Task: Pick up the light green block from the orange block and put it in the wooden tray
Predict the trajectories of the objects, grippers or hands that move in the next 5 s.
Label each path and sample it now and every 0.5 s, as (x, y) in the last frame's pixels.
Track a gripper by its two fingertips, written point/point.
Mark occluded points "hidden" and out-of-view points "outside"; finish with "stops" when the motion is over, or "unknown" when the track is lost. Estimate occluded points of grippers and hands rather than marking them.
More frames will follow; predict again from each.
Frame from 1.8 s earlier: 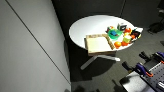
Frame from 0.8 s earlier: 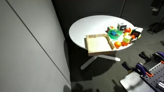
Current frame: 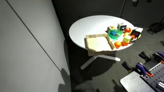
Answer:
gripper: (149, 2)/(136, 6) (143, 1)/(134, 4) (139, 2)/(132, 5) (137, 6)/(130, 8) (137, 6)/(130, 8) (135, 12)/(128, 15) (135, 17)/(128, 20) (134, 23)/(128, 26) (132, 29)/(127, 32) (131, 32)/(126, 36) (131, 33)/(126, 37)

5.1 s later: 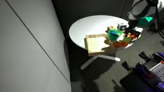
light green block: (127, 39) (127, 39) (127, 39) (127, 39) (127, 39) (126, 38) (123, 37) (117, 36) (111, 36) (105, 35) (100, 34)
gripper: (131, 33)/(126, 37) (131, 34)/(126, 37) (129, 34)/(125, 38) (129, 35)/(124, 38) (127, 37)/(124, 39) (127, 37)/(124, 39) (123, 35)/(120, 37) (118, 34)/(115, 36) (113, 34)/(109, 36) (106, 33)/(103, 35) (101, 32)/(98, 33)

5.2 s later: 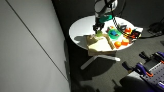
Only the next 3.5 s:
light green block: (99, 33) (95, 37) (91, 40) stops
gripper: (100, 32)/(97, 33) (101, 32)/(96, 34) (105, 30)/(100, 32) (110, 27)/(104, 28) (117, 26)/(110, 28) (122, 26)/(115, 27) (125, 24)/(118, 25) (130, 20)/(123, 23)

